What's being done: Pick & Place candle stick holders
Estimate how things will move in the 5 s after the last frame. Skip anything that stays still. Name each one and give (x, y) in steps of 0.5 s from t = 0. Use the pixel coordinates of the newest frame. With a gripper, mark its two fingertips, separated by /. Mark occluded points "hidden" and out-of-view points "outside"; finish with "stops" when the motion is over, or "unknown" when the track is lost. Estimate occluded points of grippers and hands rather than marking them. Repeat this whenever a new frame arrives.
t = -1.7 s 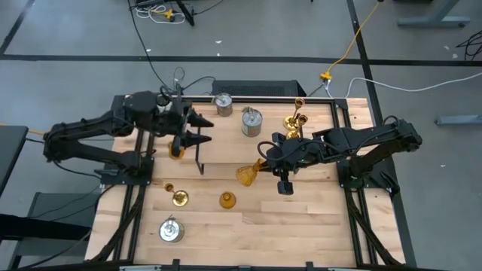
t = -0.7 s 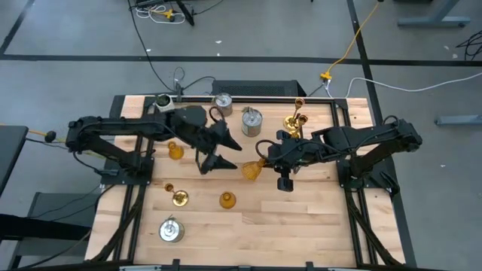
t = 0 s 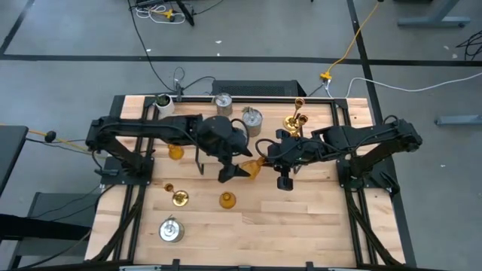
robot's left gripper: (252, 156)/(250, 175) (254, 157)/(255, 175) (258, 158)/(259, 176) (259, 158)/(261, 174) (259, 158)/(261, 173) (260, 161)/(261, 170) (260, 163)/(261, 170) stops
robot's right gripper: (263, 165)/(263, 164) (263, 165)/(263, 164) (262, 165)/(262, 164) (262, 164)/(262, 164) (260, 164)/(260, 163) (260, 164)/(260, 163) (260, 165)/(260, 164) (260, 165)/(260, 164) (260, 165)/(260, 164) (259, 167)/(259, 161) (262, 166)/(262, 154)

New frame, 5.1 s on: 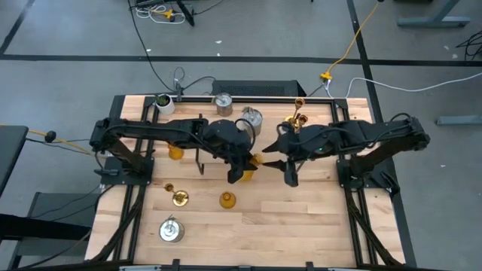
amber glass candle holder: (250, 168) (238, 151) (233, 149) (227, 146) (224, 135) (220, 123) (220, 124) stops
robot's left gripper: (257, 162)/(257, 168) (244, 143)/(245, 150) (235, 139)/(237, 146) (234, 138)/(235, 145) (230, 129)/(231, 135) (226, 117)/(227, 122) (225, 116)/(227, 121) (225, 119)/(227, 124) (224, 120)/(226, 126) (222, 120)/(225, 128) (220, 115)/(225, 126)

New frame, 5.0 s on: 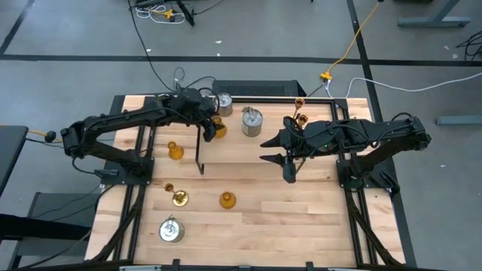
amber glass candle holder: (218, 127) (218, 127) (218, 127) (218, 127) (218, 127) (218, 127) (217, 127) (216, 126) (216, 125) (211, 122) (209, 122)
robot's left gripper: (220, 115)/(225, 126) (224, 108)/(229, 120) (229, 116)/(230, 121) (229, 118)/(230, 119) (228, 122)/(228, 122) (229, 126)/(229, 126) (222, 125)/(222, 125) (218, 124)/(218, 124) (222, 125)/(222, 125) (221, 116)/(221, 116) (221, 117)/(221, 117)

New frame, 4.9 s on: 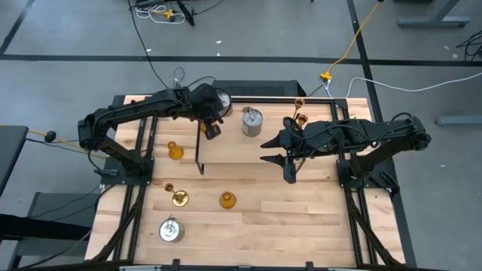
robot's left gripper: (219, 117)/(219, 117) (230, 123)/(230, 123) (233, 148)/(233, 148) (219, 154)/(219, 154) (202, 148)/(202, 149) (201, 150)/(201, 151) (201, 150)/(201, 150) (200, 147)/(200, 148) stops
robot's right gripper: (261, 158)/(261, 147) (261, 158)/(261, 147) (261, 158)/(262, 147) (261, 158)/(262, 148) (261, 158)/(261, 147) (261, 158)/(262, 148) (265, 155)/(265, 145) (273, 151)/(274, 141) stops

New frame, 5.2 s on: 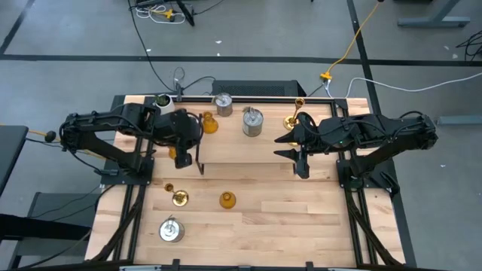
robot's left gripper: (200, 142)/(200, 143) (186, 136)/(187, 141) (179, 132)/(184, 144) (176, 131)/(182, 147) (174, 135)/(179, 153) (173, 147)/(178, 163) (169, 144)/(179, 156) (170, 143)/(180, 155) (172, 146)/(182, 158) (172, 149)/(180, 158) (174, 151)/(178, 156)

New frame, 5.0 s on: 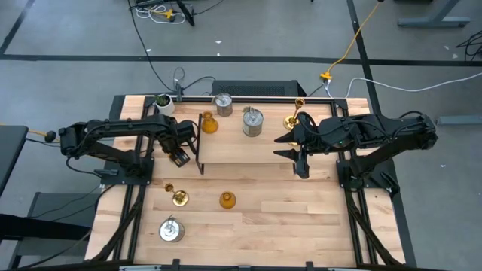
amber glass candle holder: (175, 150) (176, 150) (177, 150) (178, 150) (179, 142) (183, 134) (190, 133) (198, 137) (207, 141) stops
robot's left gripper: (174, 151)/(178, 156) (175, 153)/(177, 155) (175, 153)/(176, 155) (175, 148)/(176, 149) (171, 137)/(173, 139) (175, 127)/(176, 128) (187, 126)/(188, 128) (207, 135)/(207, 137) (209, 139)/(209, 141) (208, 135)/(208, 137) (208, 135)/(208, 137)

